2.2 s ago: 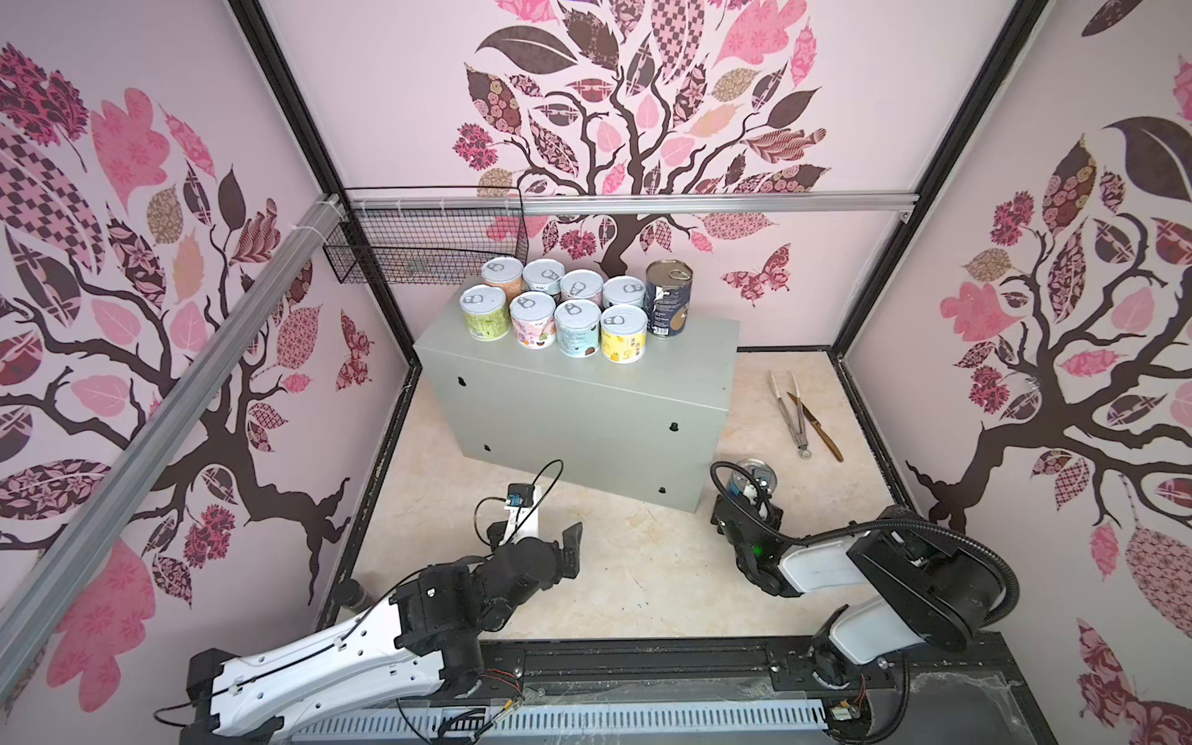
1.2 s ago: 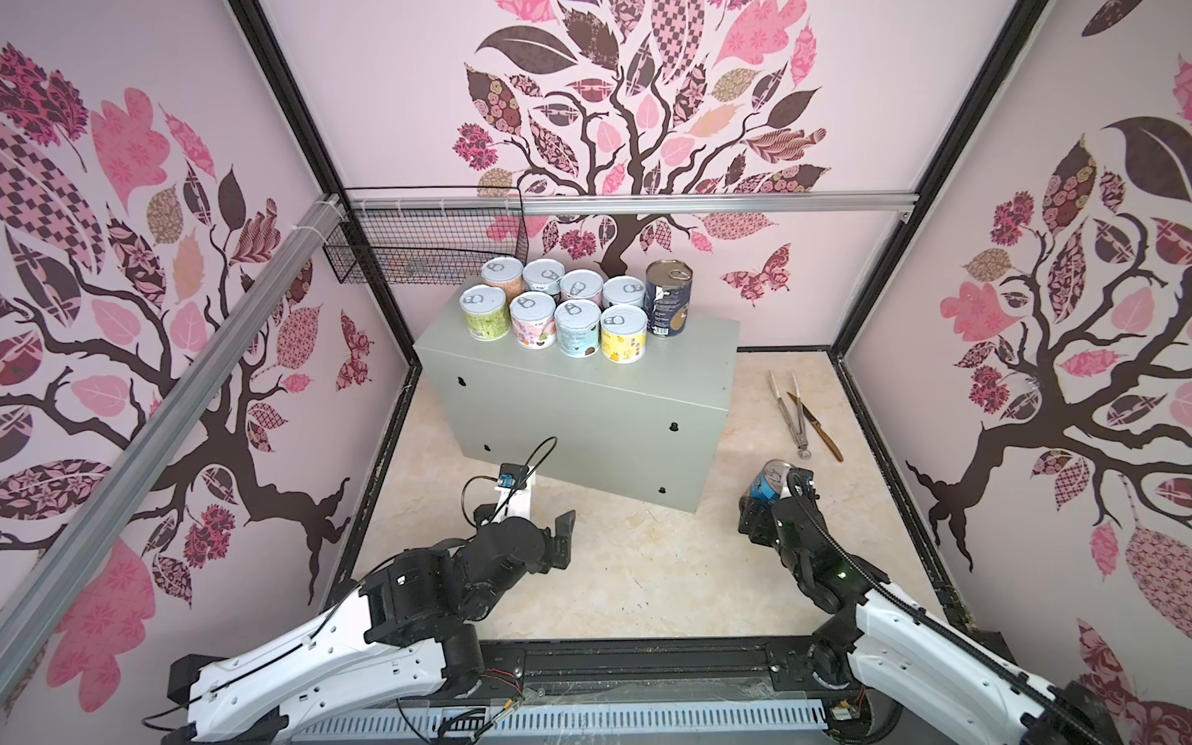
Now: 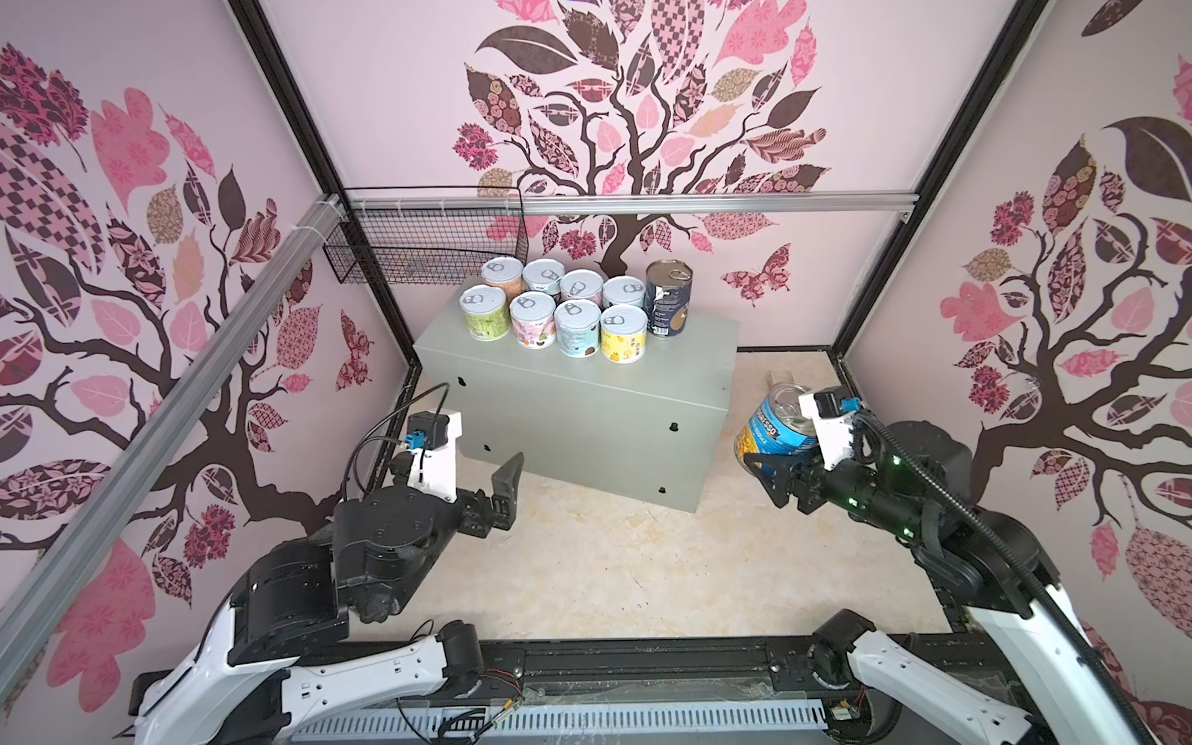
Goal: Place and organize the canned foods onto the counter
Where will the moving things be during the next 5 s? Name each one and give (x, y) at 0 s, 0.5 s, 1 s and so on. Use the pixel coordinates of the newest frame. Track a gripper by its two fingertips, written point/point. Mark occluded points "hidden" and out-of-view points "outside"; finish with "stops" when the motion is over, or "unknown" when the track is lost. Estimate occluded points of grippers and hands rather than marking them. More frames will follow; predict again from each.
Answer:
large blue can: (777, 430) (728, 376) (691, 343) (672, 332) stops
robot's left gripper: (458, 440)/(525, 456) (429, 440)/(499, 451) (470, 436)/(530, 438) (492, 452)/(546, 451) stops
robot's right gripper: (746, 454)/(783, 434) (703, 407)/(738, 383) (670, 374)/(703, 352) (655, 365)/(687, 342) (651, 358)/(684, 335) (647, 357)/(679, 334) (645, 356)/(677, 333) (641, 345)/(680, 318) (669, 340)/(714, 310) (738, 323)/(764, 321) (709, 337)/(732, 338)

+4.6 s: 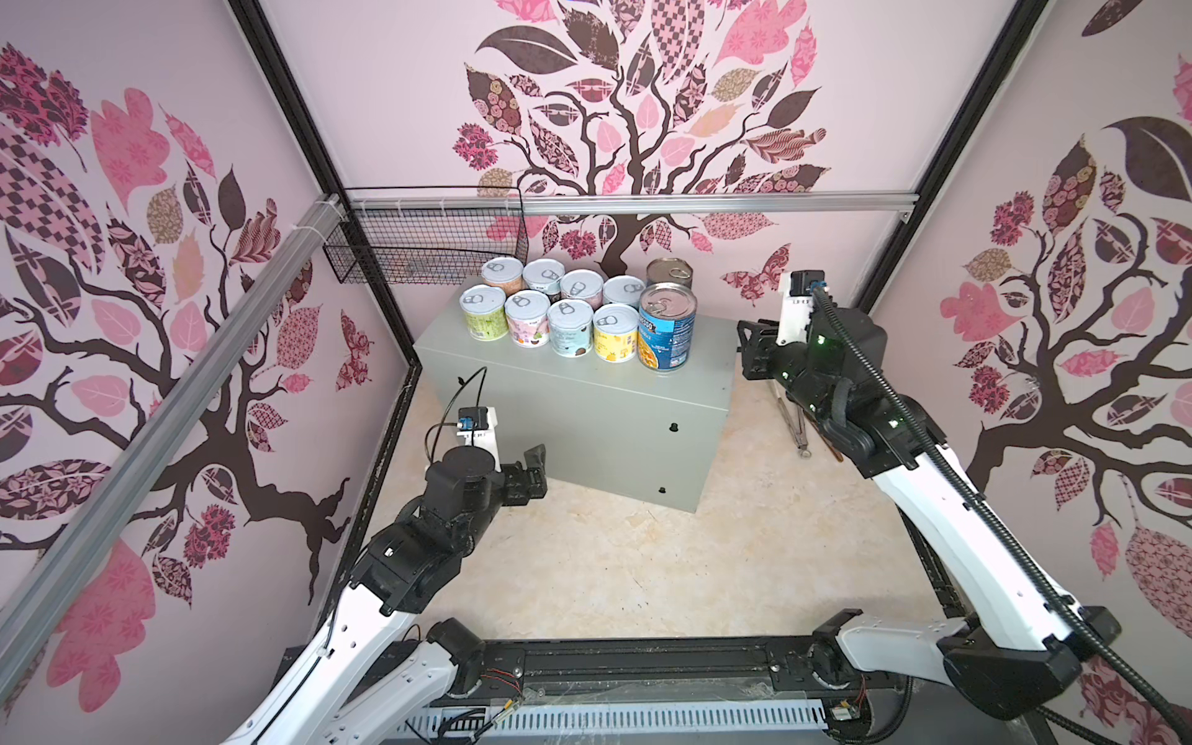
robot's left gripper: (490, 450)/(544, 449) (488, 450)/(542, 448) (487, 450)/(541, 448) (487, 450)/(541, 448) (485, 449)/(539, 446) (474, 442)/(531, 437) (459, 459)/(517, 453) (437, 474)/(490, 461) (429, 478)/(474, 464) (424, 460)/(467, 443) (437, 454)/(481, 440)
robot's right gripper: (739, 324)/(759, 324) (703, 339)/(726, 340) (691, 331)/(713, 333) (686, 327)/(709, 329) (691, 325)/(722, 328) (758, 326)/(800, 331) (757, 416)/(807, 419) (752, 467)/(804, 472) (764, 453)/(817, 461) (784, 446)/(834, 461) (778, 456)/(827, 467)

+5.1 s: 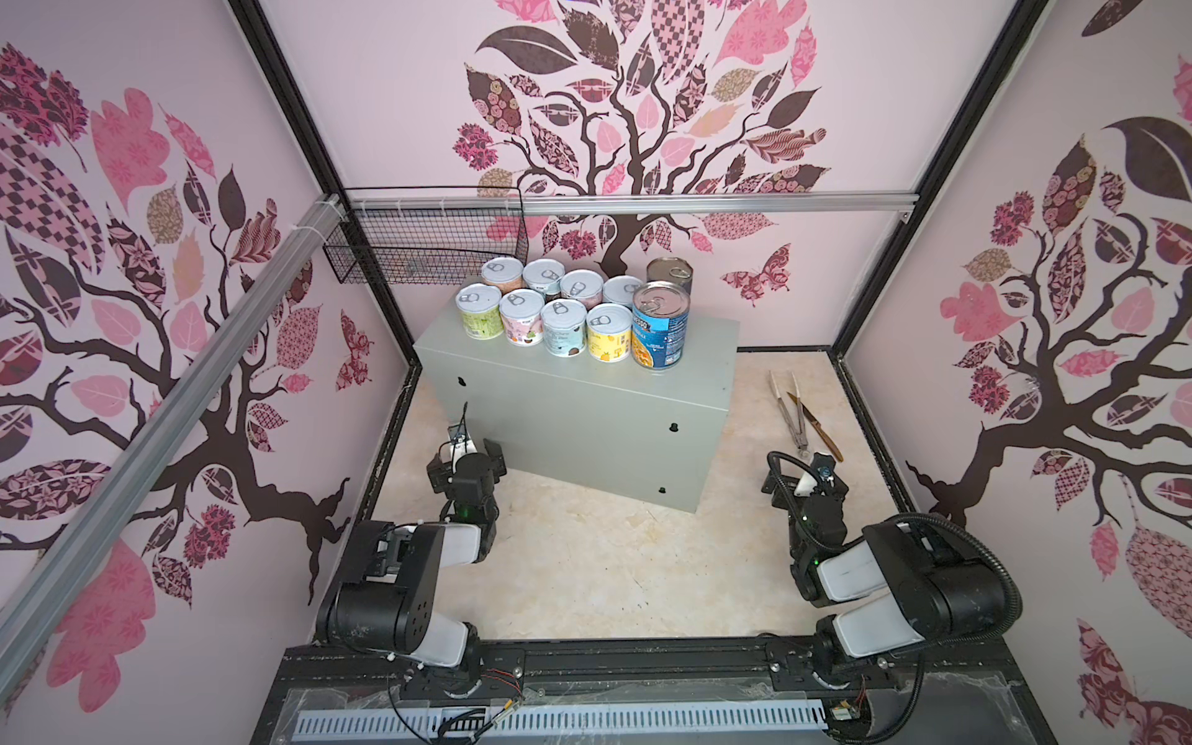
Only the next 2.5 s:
robot's right gripper: (778, 457)/(827, 468) (762, 466)/(811, 468) (766, 435)/(812, 440) stops

